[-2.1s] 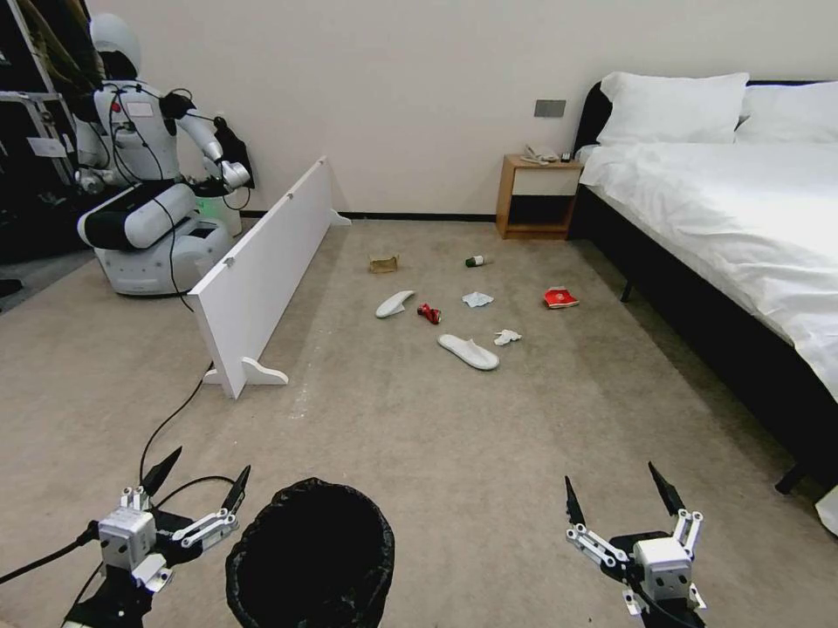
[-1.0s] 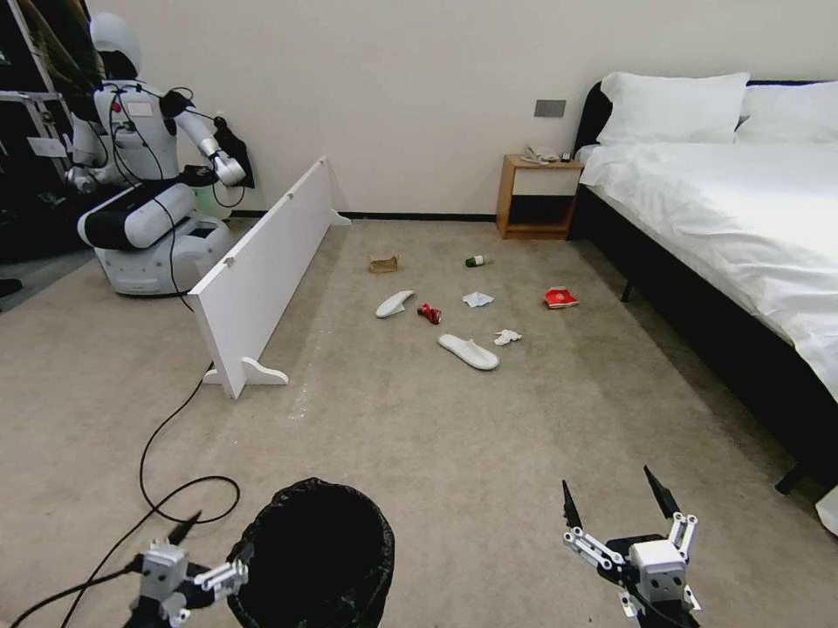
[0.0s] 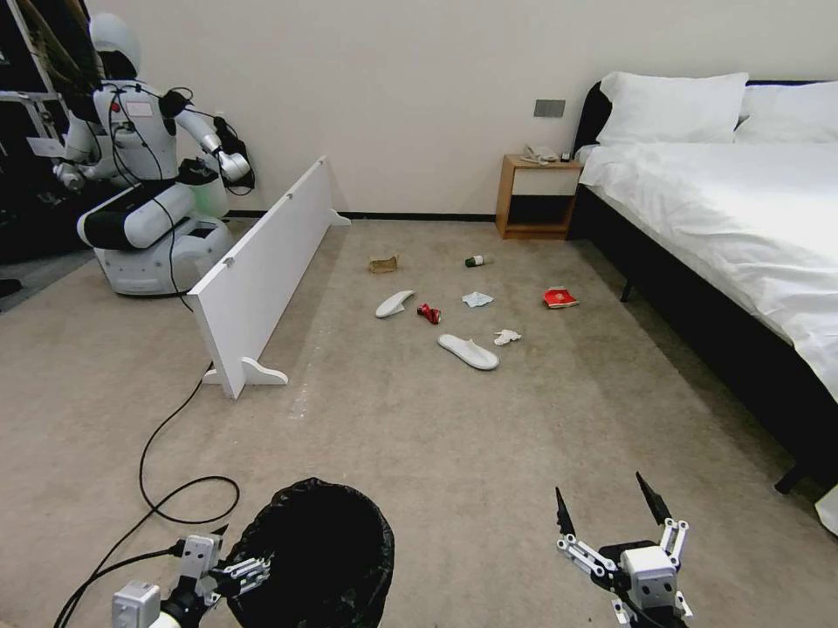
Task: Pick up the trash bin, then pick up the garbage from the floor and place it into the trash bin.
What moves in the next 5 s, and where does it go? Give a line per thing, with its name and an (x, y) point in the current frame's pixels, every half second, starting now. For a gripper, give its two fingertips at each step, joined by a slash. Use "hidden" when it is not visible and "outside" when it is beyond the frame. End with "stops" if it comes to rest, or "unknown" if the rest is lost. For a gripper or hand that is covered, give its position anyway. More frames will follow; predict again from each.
trash bin with black liner: (310, 561) (310, 561) (310, 561) (309, 560) (308, 561) (310, 564) (312, 555) (314, 537) stops
robot's left gripper: (224, 533)/(278, 544) (223, 552)/(278, 561) (225, 554)/(279, 561) (233, 552)/(273, 555) (249, 556)/(261, 557) (256, 560)/(260, 560) (242, 538)/(245, 538) (245, 507)/(249, 507) stops
robot's right gripper: (640, 482)/(559, 495) (640, 483)/(559, 496) (641, 483)/(560, 496) (640, 483)/(559, 495) (641, 484)/(560, 496) (642, 484)/(560, 497) (655, 488)/(571, 498) (633, 513)/(557, 527) (580, 552)/(512, 571) (571, 560)/(503, 581) (570, 561)/(502, 582)

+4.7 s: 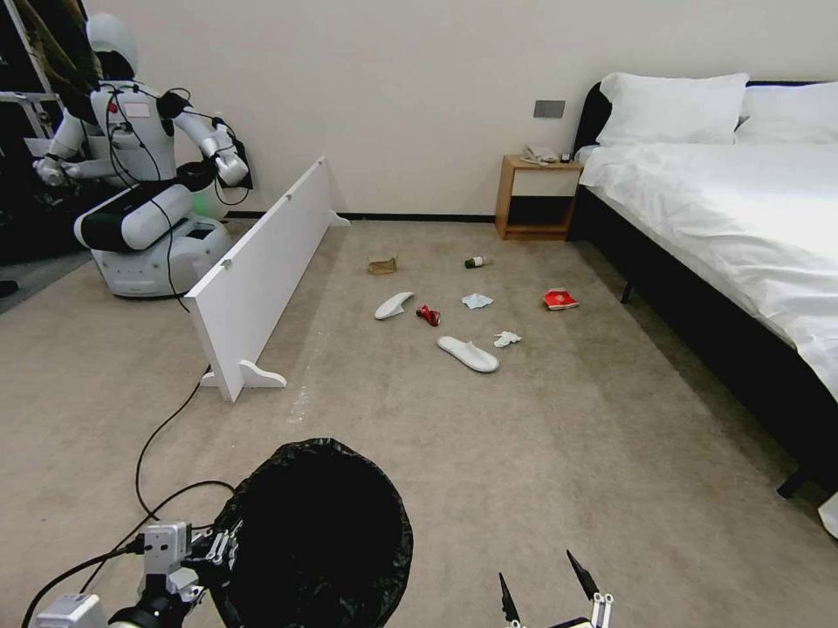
white slipper: (469, 355) (471, 366) (474, 387) (478, 411) (485, 448) (494, 493) (502, 530) (505, 537) (505, 546) (506, 560) (509, 568)
crumpled white tissue: (507, 339) (511, 349) (516, 368) (523, 390) (533, 422) (546, 460) (557, 491) (560, 498) (561, 505) (564, 517) (567, 523)

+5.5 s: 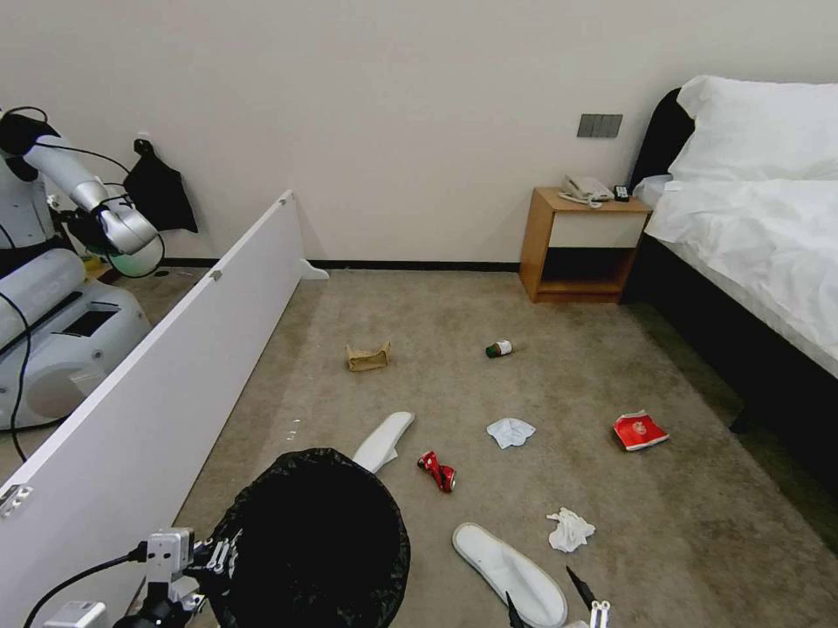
trash bin with black liner: (309, 546) (308, 548) (306, 551) (301, 554) (300, 554) (300, 556) (301, 556) (303, 558) (309, 562) (322, 565) (334, 569)
white slipper: (512, 576) (512, 576) (512, 576) (512, 576) (512, 576) (512, 576) (514, 575) (521, 565) (522, 513) (480, 425) (433, 403)
robot's left gripper: (241, 520)/(245, 520) (238, 524)/(242, 524) (235, 531)/(239, 531) (229, 536)/(233, 536) (228, 535)/(232, 535) (227, 538)/(231, 538) (229, 538)/(233, 537) (231, 539)/(235, 539) (237, 542)/(241, 542) (258, 548)/(261, 548) (267, 549)/(270, 549)
robot's right gripper: (570, 577)/(509, 601) (574, 612)/(519, 626) (580, 588)/(531, 606) (571, 572)/(526, 588) (552, 579)/(509, 594) (540, 568)/(502, 580) (534, 574)/(524, 577) (531, 578)/(531, 578) (543, 518)/(543, 518) (500, 429)/(499, 429) (477, 360)/(477, 360)

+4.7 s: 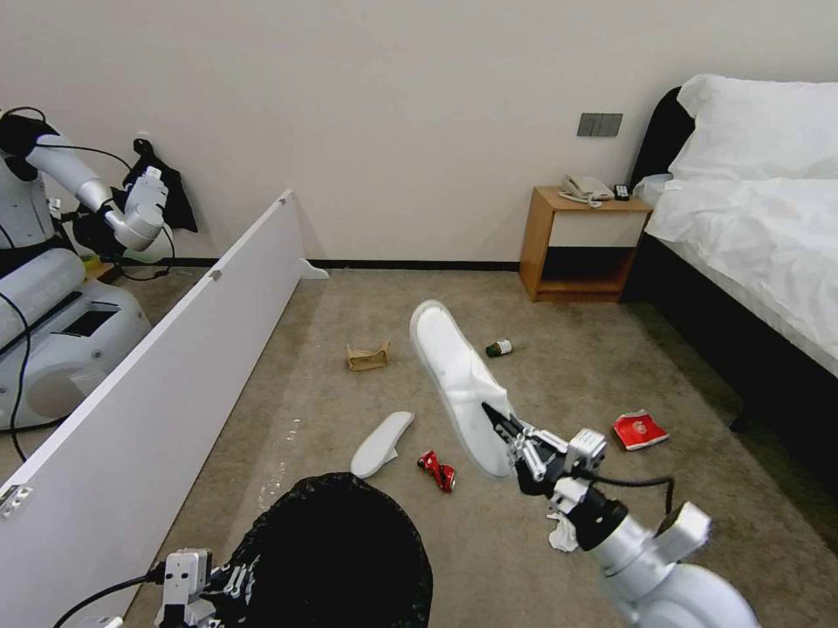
trash bin with black liner: (327, 567) (338, 570) (347, 573) (348, 571) (352, 572) (351, 573) (351, 573) (349, 570) (339, 566) (325, 565) (323, 564)
white slipper: (463, 390) (413, 412) (366, 440) (329, 487) (297, 523) (315, 589) (328, 626) (328, 624) (318, 617) (306, 615) (305, 614)
crumpled white tissue: (570, 530) (570, 530) (570, 530) (570, 530) (570, 530) (570, 530) (570, 530) (570, 530) (570, 530) (571, 535) (575, 547)
robot's left gripper: (259, 547)/(263, 547) (271, 552)/(275, 551) (280, 553)/(283, 553) (279, 550)/(282, 549) (281, 553)/(284, 553) (280, 559)/(283, 558) (279, 558)/(283, 557) (280, 555)/(283, 554) (266, 552)/(270, 552) (252, 556)/(255, 555) (249, 551)/(252, 551)
robot's right gripper: (488, 409)/(488, 409) (450, 390)/(450, 390) (409, 448)/(409, 449) (363, 501)/(363, 502) (347, 521)/(348, 525) (358, 500)/(363, 551) (414, 428)/(415, 499) (562, 418)/(524, 440) (652, 481)/(591, 495) (664, 518)/(601, 523) (668, 519)/(607, 524)

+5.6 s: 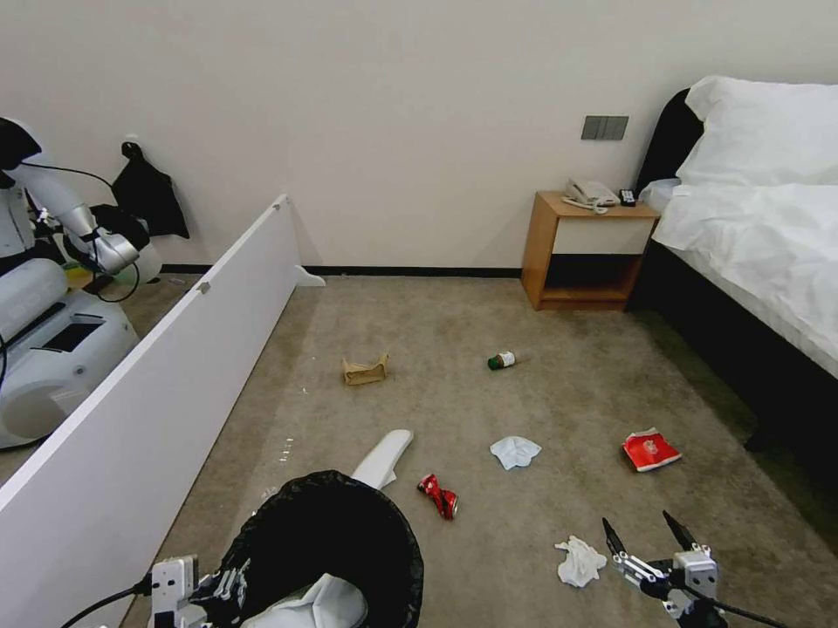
trash bin with black liner: (321, 563) (321, 563) (321, 564) (319, 565) (318, 565) (318, 567) (319, 565) (324, 566) (331, 571) (335, 575) (338, 577)
white slipper: (304, 612) (304, 612) (304, 614) (302, 614) (301, 615) (301, 616) (302, 615) (307, 618) (315, 624) (318, 626) (321, 626)
crumpled white tissue: (580, 561) (585, 574) (585, 574) (585, 574) (585, 574) (585, 574) (584, 576) (584, 536) (507, 455) (407, 464) (361, 517)
robot's left gripper: (250, 552)/(253, 552) (249, 552)/(252, 551) (248, 554)/(251, 553) (246, 556)/(249, 555) (245, 557)/(249, 556) (244, 559)/(248, 558) (246, 558)/(250, 557) (249, 558)/(253, 557) (257, 562)/(261, 562) (262, 568)/(266, 567) (263, 569)/(267, 568)
robot's right gripper: (666, 519)/(606, 525) (656, 527)/(598, 534) (624, 551)/(572, 558) (625, 580)/(575, 580) (620, 577)/(571, 574) (599, 578)/(570, 575) (593, 578)/(589, 578) (601, 555)/(601, 555) (530, 446)/(530, 446) (415, 452)/(415, 452) (364, 512)/(364, 512)

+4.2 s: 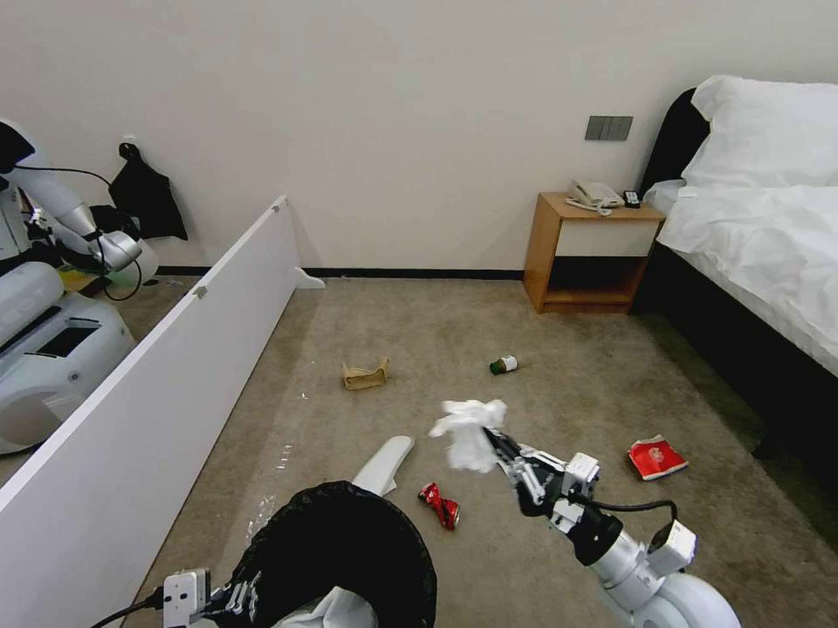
trash bin with black liner: (334, 573) (335, 577) (340, 576) (345, 576) (349, 574) (329, 565) (300, 556) (273, 551) (247, 546) (237, 547) (240, 547)
white slipper: (317, 626) (318, 626) (322, 626) (326, 626) (330, 625) (305, 616) (278, 606) (252, 599) (228, 594) (219, 594) (221, 594)
crumpled white tissue: (470, 433) (365, 485) (359, 538) (352, 591) (379, 612) (364, 603) (334, 584) (309, 572) (287, 564) (278, 564) (280, 563)
robot's left gripper: (259, 564)/(263, 563) (262, 570)/(266, 570) (268, 568)/(271, 567) (273, 566)/(276, 565) (276, 564)/(279, 563) (262, 552)/(265, 551) (230, 543)/(233, 543) (205, 540)/(208, 539) (173, 540)/(176, 539) (164, 544)/(167, 542) (165, 544)/(168, 543)
robot's right gripper: (496, 434)/(496, 434) (386, 479)/(386, 480) (356, 527)/(356, 527) (349, 541)/(349, 557) (370, 507)/(371, 581) (439, 419)/(420, 484) (549, 441)/(504, 465) (594, 524)/(540, 545) (592, 529)/(539, 550) stops

